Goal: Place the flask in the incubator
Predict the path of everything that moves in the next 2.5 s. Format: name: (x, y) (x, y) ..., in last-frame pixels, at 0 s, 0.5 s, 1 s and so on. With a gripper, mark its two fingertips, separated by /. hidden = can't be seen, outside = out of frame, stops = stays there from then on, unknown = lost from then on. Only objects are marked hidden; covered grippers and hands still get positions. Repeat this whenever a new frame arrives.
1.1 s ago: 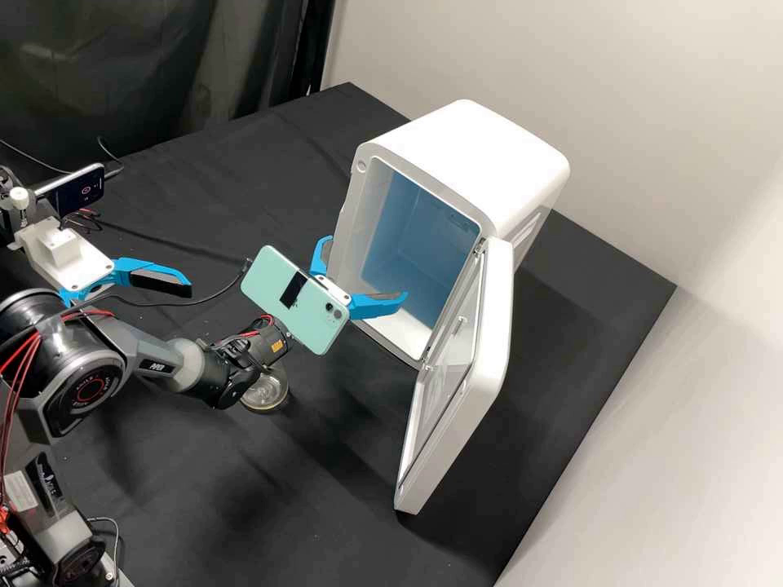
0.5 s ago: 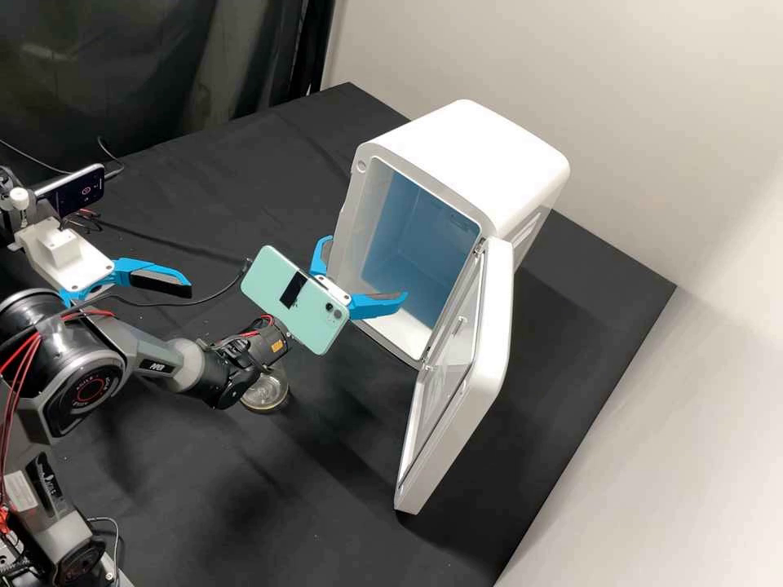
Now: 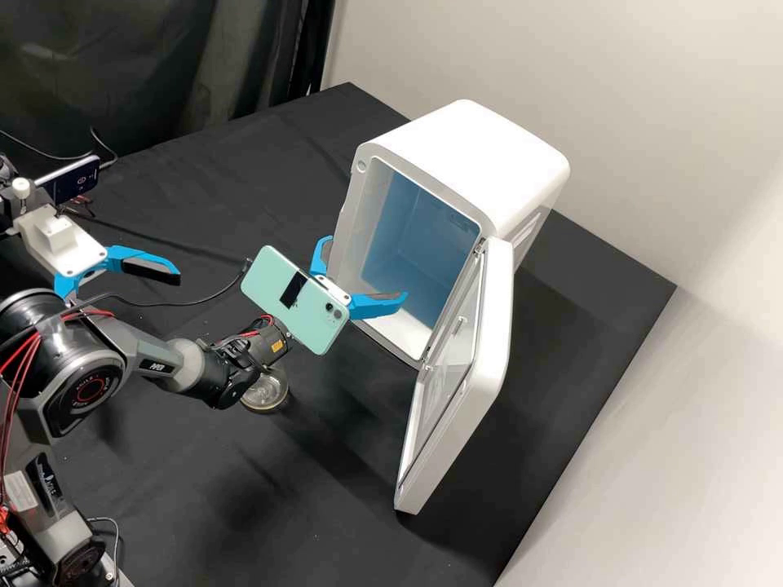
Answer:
robot's left gripper: (79, 330)/(175, 272) (110, 284)/(187, 232) (112, 282)/(188, 230) (110, 277)/(187, 224) (111, 299)/(186, 249) (123, 295)/(192, 243)

